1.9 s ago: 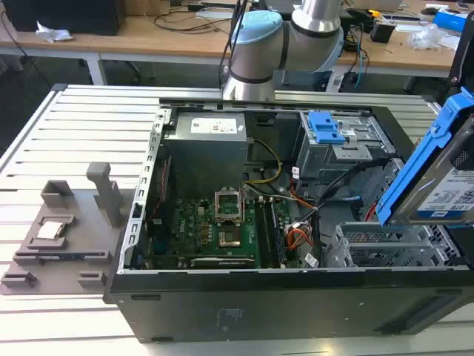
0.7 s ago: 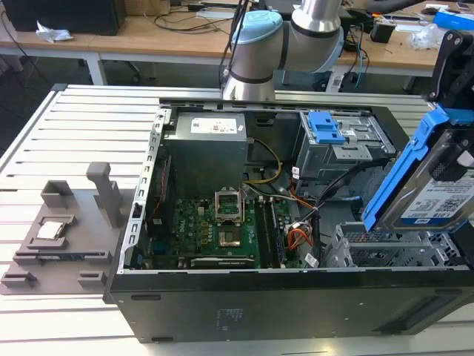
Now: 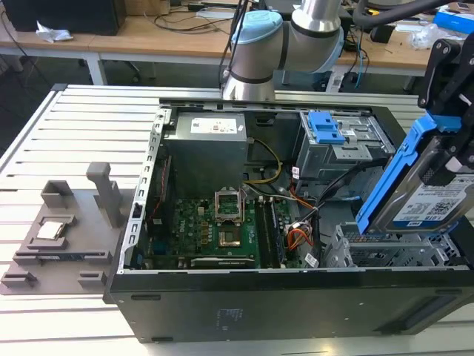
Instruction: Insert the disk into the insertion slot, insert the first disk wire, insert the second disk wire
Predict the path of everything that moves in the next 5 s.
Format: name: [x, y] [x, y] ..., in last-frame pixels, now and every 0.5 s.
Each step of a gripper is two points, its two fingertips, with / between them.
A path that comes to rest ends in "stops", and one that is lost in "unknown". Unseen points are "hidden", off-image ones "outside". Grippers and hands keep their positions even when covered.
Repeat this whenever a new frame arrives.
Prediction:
hard disk in blue caddy: [436, 179] [433, 182] [428, 185] [423, 187] [420, 188] [417, 191] [413, 194] [409, 201] [405, 207] [400, 214] [397, 219]
gripper: [421, 157]/[435, 177] [418, 160]/[432, 179] [414, 165]/[427, 184] [409, 167]/[421, 186] [404, 168]/[416, 186] [402, 170]/[413, 189] [398, 176]/[408, 195] [392, 184]/[403, 203] [388, 191]/[398, 209] [384, 197]/[394, 215] [382, 201]/[391, 219]

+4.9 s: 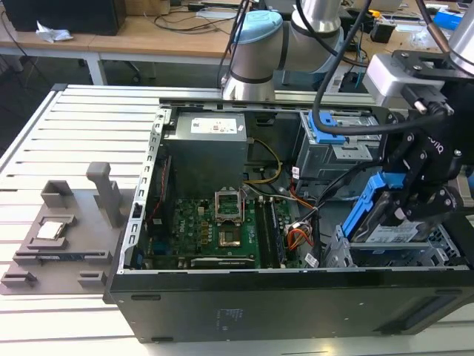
hard disk in blue caddy: [397, 219] [395, 221] [395, 222] [385, 236] [375, 249] stops
gripper: [382, 200]/[391, 219] [380, 204]/[389, 222] [380, 204]/[388, 222] [379, 202]/[390, 225] [380, 207]/[387, 221] [383, 213]/[384, 214] [383, 214]/[384, 214] [383, 214]/[384, 214] [383, 214]/[384, 215] [388, 213]/[388, 214] [397, 206]/[397, 206]

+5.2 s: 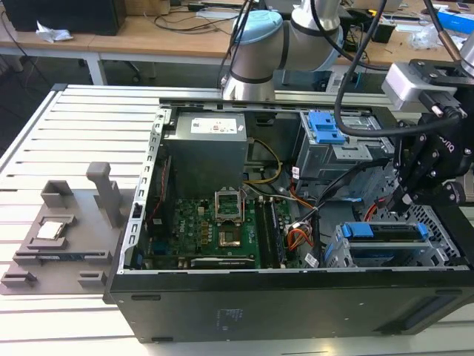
gripper: [398, 205]/[398, 205] [400, 197]/[400, 197] [403, 191]/[404, 192] [403, 191]/[404, 192] [400, 186]/[407, 198] [410, 185]/[417, 197] [424, 185]/[432, 196] [432, 184]/[440, 195] [431, 184]/[439, 195] [422, 185]/[429, 196] [417, 186]/[425, 198]

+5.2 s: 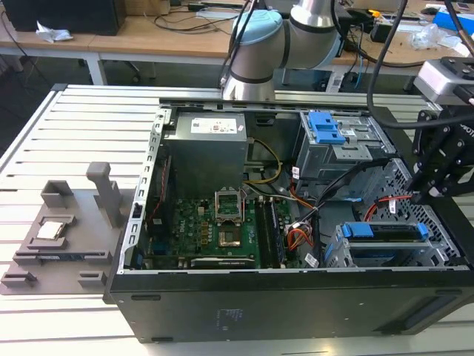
red disk power wire: [387, 202] [386, 202] [387, 201] [388, 200] [387, 202] [384, 205] [382, 208] [380, 210] stops
gripper: [416, 188]/[424, 199] [415, 192]/[425, 203] [419, 197]/[423, 201] [420, 198]/[424, 202] [419, 194]/[422, 198] [413, 204]/[416, 208] [408, 209]/[411, 213] [405, 210]/[408, 215] [403, 216]/[405, 220] stops

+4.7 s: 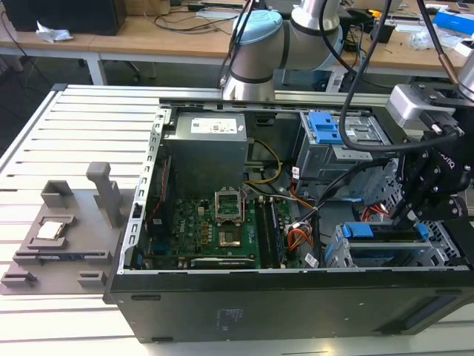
gripper: [401, 217]/[404, 222] [403, 218]/[405, 222] [402, 219]/[404, 224] [402, 219]/[404, 224] [402, 216]/[407, 225] [404, 213]/[409, 222] [407, 209]/[412, 218] [408, 208]/[413, 217] [410, 212]/[410, 212] stops

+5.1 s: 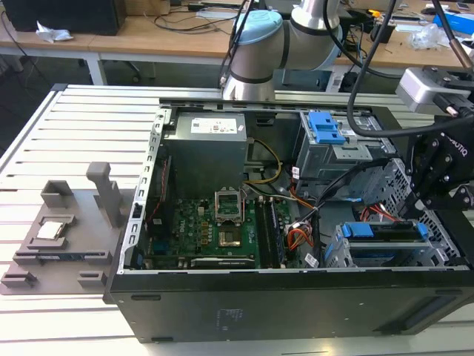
gripper: [410, 211]/[411, 212] [409, 211]/[409, 212] [398, 211]/[399, 212] [385, 193]/[385, 193] [378, 185]/[378, 186] [371, 181]/[371, 181] [369, 179]/[371, 183] [366, 176]/[374, 189] [367, 184]/[376, 196] [360, 189]/[369, 201] [351, 191]/[361, 203]

